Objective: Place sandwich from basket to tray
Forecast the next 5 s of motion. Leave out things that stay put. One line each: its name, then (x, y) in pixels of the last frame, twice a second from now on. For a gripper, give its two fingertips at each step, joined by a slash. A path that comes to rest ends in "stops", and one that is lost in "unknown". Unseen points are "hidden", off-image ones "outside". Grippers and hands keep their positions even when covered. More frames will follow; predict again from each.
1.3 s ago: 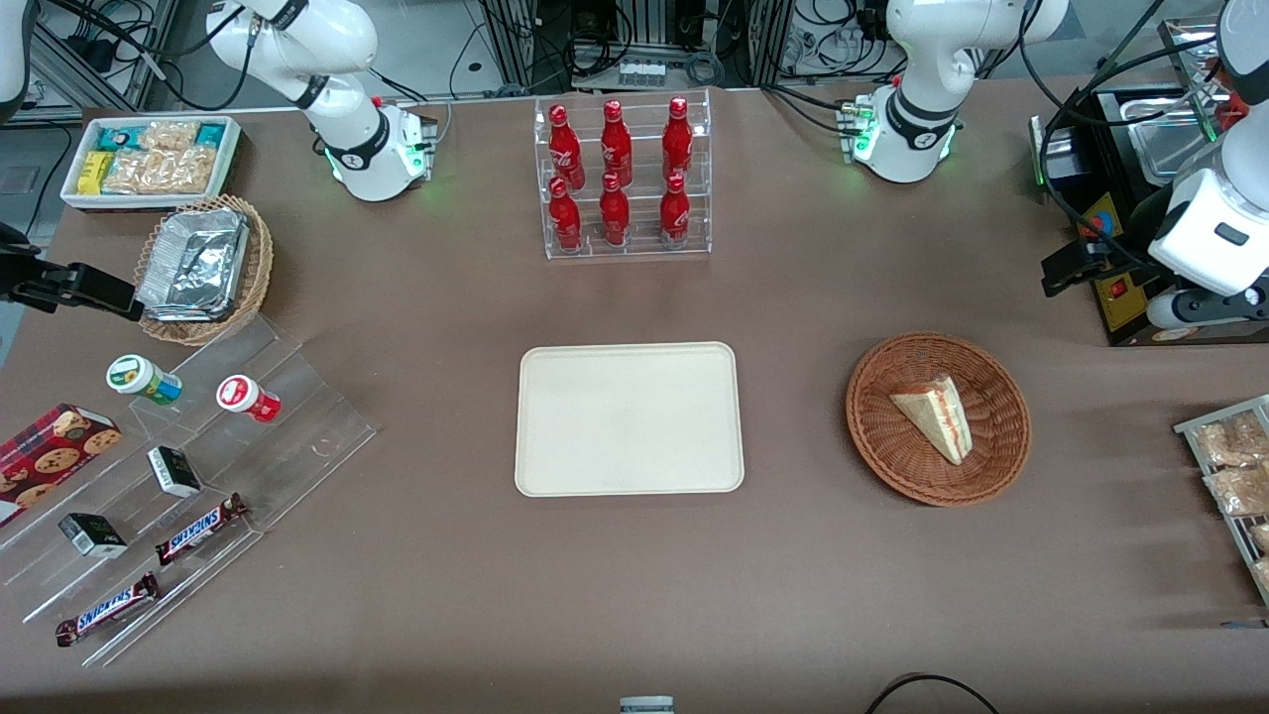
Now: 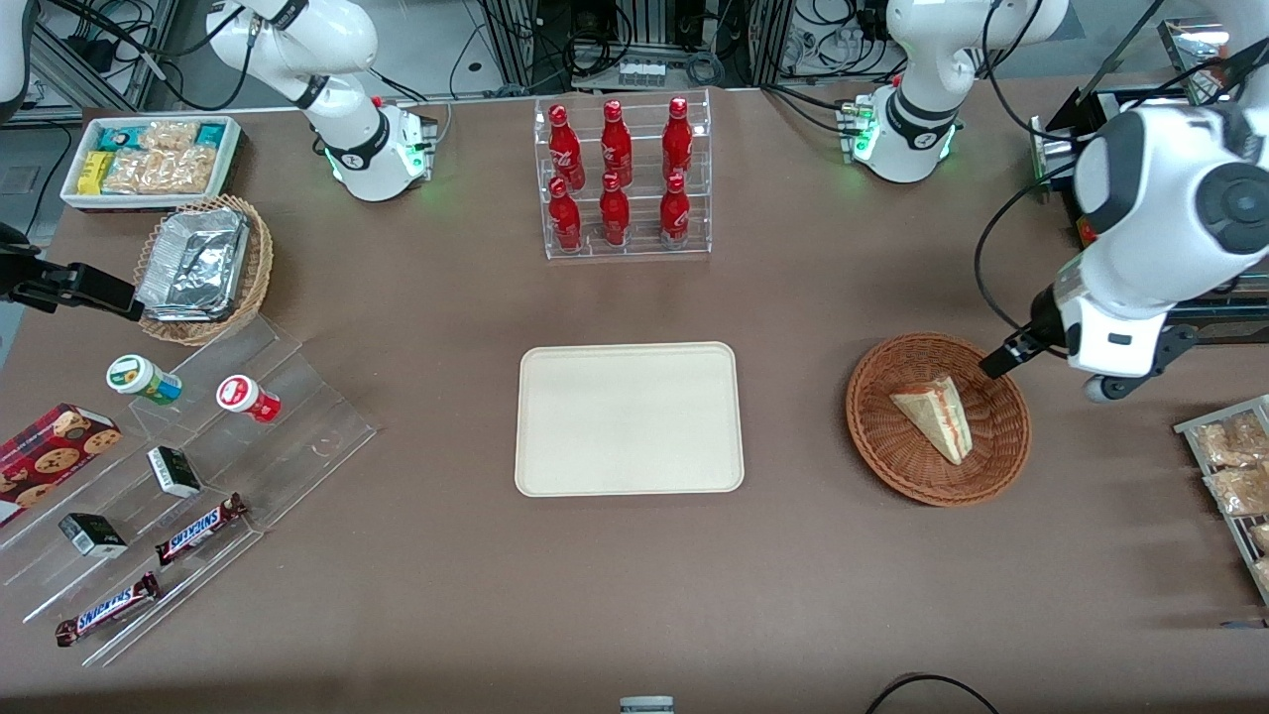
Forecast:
wedge sandwich: (936, 416) (936, 416) (936, 416) (936, 416) (929, 418) (920, 420) (911, 422) (807, 419) (698, 415) (676, 424) (674, 426)
gripper: (988, 369)/(1037, 333) (953, 388)/(997, 352) (927, 409)/(969, 375) (918, 416)/(958, 383) (925, 404)/(945, 387) (935, 401)/(946, 391) (915, 396)/(924, 392) (792, 377)/(802, 376) (696, 383)/(705, 383) (673, 401)/(682, 401) (673, 404)/(682, 404)

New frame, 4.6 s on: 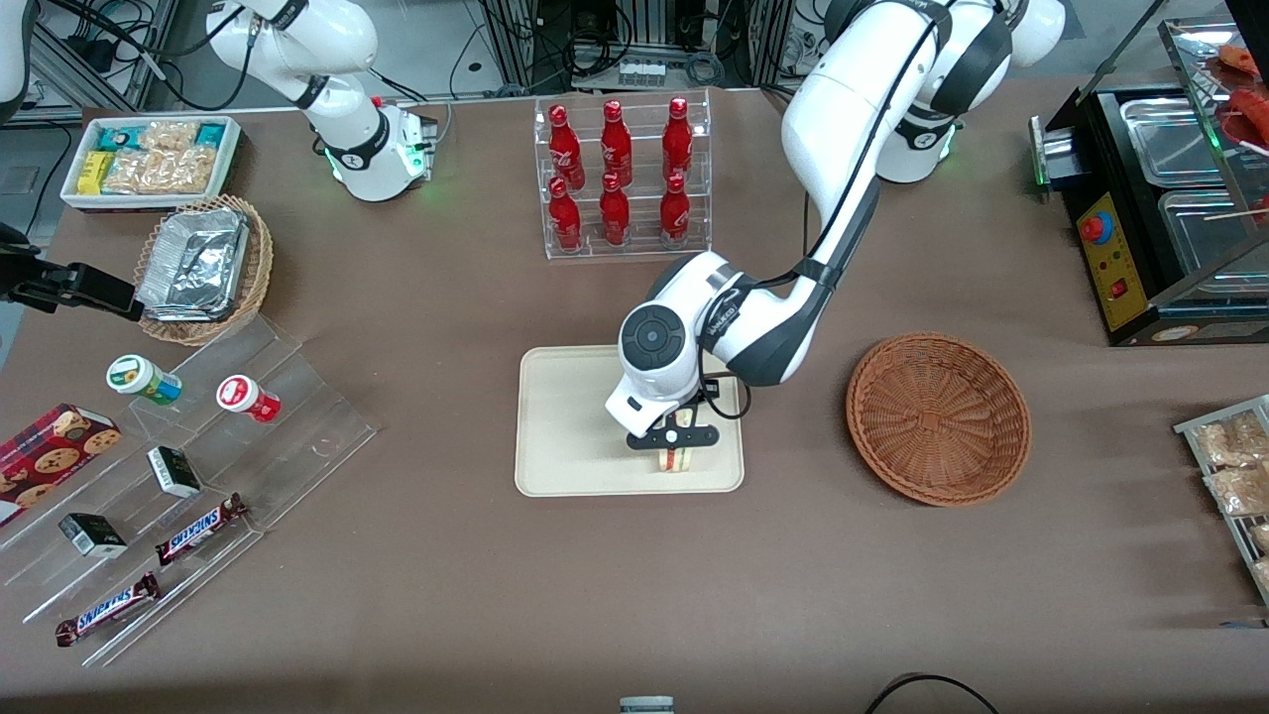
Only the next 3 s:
gripper: (674, 404)/(683, 403) (672, 404)/(681, 403) (658, 405)/(693, 403) (646, 417)/(701, 413) (707, 458)/(768, 447) (846, 464)/(912, 454) (969, 408)/(1045, 401)

